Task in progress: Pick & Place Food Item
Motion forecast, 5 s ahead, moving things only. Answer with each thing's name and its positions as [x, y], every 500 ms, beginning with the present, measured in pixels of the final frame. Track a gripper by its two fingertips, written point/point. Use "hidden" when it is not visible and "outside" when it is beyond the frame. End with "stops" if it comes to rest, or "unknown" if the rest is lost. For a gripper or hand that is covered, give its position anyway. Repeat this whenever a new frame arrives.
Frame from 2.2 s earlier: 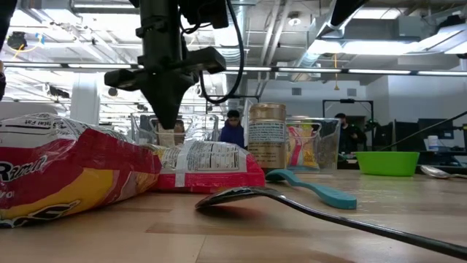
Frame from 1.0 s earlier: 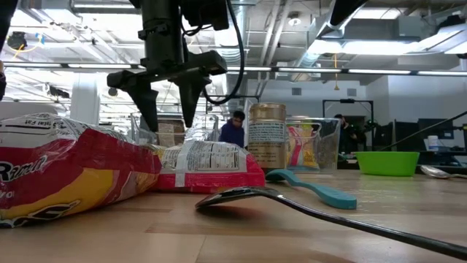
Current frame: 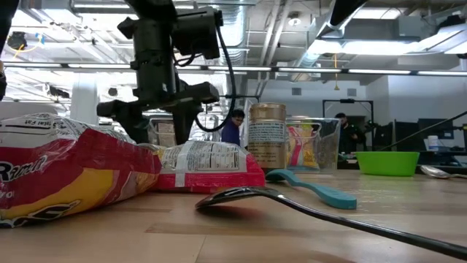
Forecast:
robot's left gripper: [149, 160]/[181, 155] [139, 168]/[170, 165] [141, 168]/[168, 165] [141, 168]/[169, 166] [141, 167]/[166, 165] [151, 149]/[177, 143] [155, 143]/[181, 134] [145, 145]/[171, 138] [144, 145]/[170, 138] [137, 132]/[163, 124] [138, 160]/[165, 156]

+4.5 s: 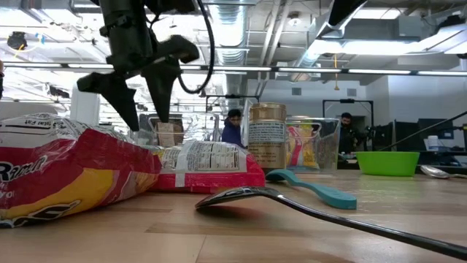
spice jar with dark lid: [153, 161] [153, 161] [153, 161] [150, 161] [148, 153] [157, 110] [191, 38] [211, 22] [221, 24] [223, 24] [224, 17]
robot's left gripper: [137, 132]/[163, 124] [138, 160]/[165, 156] [129, 173]/[155, 172] [132, 173]/[153, 172] [136, 171]/[154, 169] [152, 130]/[170, 123] [196, 47]/[207, 31] [215, 30]/[225, 16] [228, 37]/[234, 20] [230, 32]/[234, 13] [233, 20]/outside
robot's right gripper: [331, 24]/[331, 24] [331, 24]/[331, 24] [330, 24]/[330, 24] [330, 24]/[330, 24] [330, 24]/[330, 24] [330, 24]/[330, 24] [330, 24]/[330, 24] [329, 24]/[329, 24] [321, 37]/[321, 37] [282, 27]/[282, 27] outside

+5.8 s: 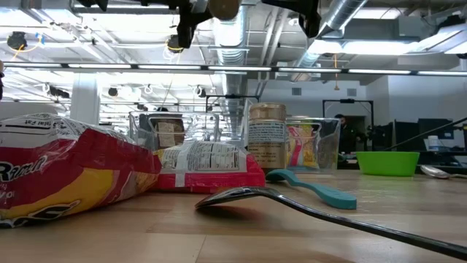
robot's right gripper: outside outside/[245, 7] outside/[240, 8] outside/[240, 14] outside/[236, 11] outside/[236, 12] outside/[228, 22] outside/[228, 23] outside/[227, 18] stops

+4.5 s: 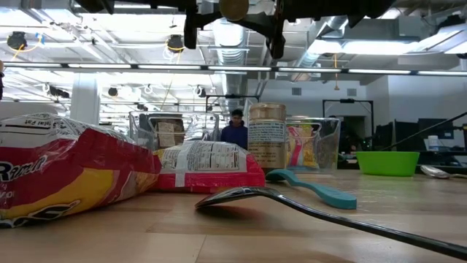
spice jar with dark lid: [233, 3] [233, 3] [233, 3] [234, 2] [237, 9] [243, 13] [246, 16] [247, 16] [248, 18] [249, 21] [250, 24]
robot's left gripper: [241, 5]/outside [241, 6]/outside [237, 9]/outside [215, 1]/outside outside [211, 10]/outside [221, 19]/outside [235, 25]/outside [241, 28]/outside [245, 32]/outside [250, 32]/outside
robot's right gripper: outside/[228, 16] outside/[228, 15] outside/[228, 15] outside/[228, 13] [233, 0]/[233, 25] [242, 6]/[241, 32] [246, 9]/[245, 36] [247, 8]/[246, 35] [250, 12]/[249, 40] [247, 13]/[247, 40] [251, 18]/[252, 45]

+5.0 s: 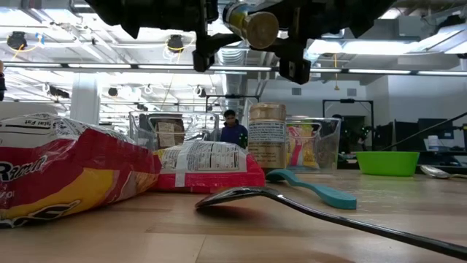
spice jar with dark lid: [250, 24] [251, 24] [252, 24] [252, 23] [252, 23] [253, 24] [252, 23] [248, 16] [240, 9] [228, 11] [210, 47]
robot's left gripper: [250, 32]/outside [250, 34]/[251, 1] [250, 33]/[251, 3] [250, 33]/[251, 3] [250, 33]/[251, 3] [250, 33]/[251, 2] [249, 31]/[250, 1] [245, 22]/outside [237, 19]/outside [224, 18]/outside [181, 48]/[191, 39]
robot's right gripper: [251, 18]/[252, 45] [253, 17]/[253, 45] [255, 16]/[255, 44] [255, 16]/[255, 44] [255, 16]/[255, 44] [254, 11]/[254, 54] [259, 9]/[257, 53] [266, 8]/[262, 49] [273, 6]/[271, 40] [275, 39]/[283, 64] [274, 43]/[283, 66]

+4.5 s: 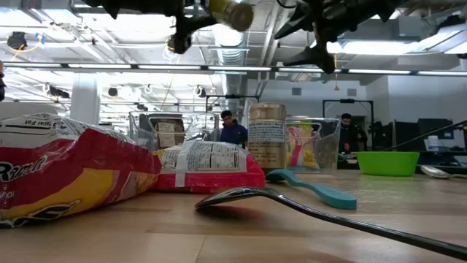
spice jar with dark lid: [228, 11] [210, 47] [192, 83] [195, 116] [196, 134] [196, 142] stops
robot's left gripper: [224, 18]/outside [181, 48]/[191, 39] [189, 76]/[200, 70] [192, 110]/[203, 108] [194, 126]/[206, 125] [194, 130]/[206, 128] [193, 134]/[205, 133] [193, 134]/[206, 133] [193, 122]/[210, 119] [196, 81]/[211, 70] [204, 25]/outside

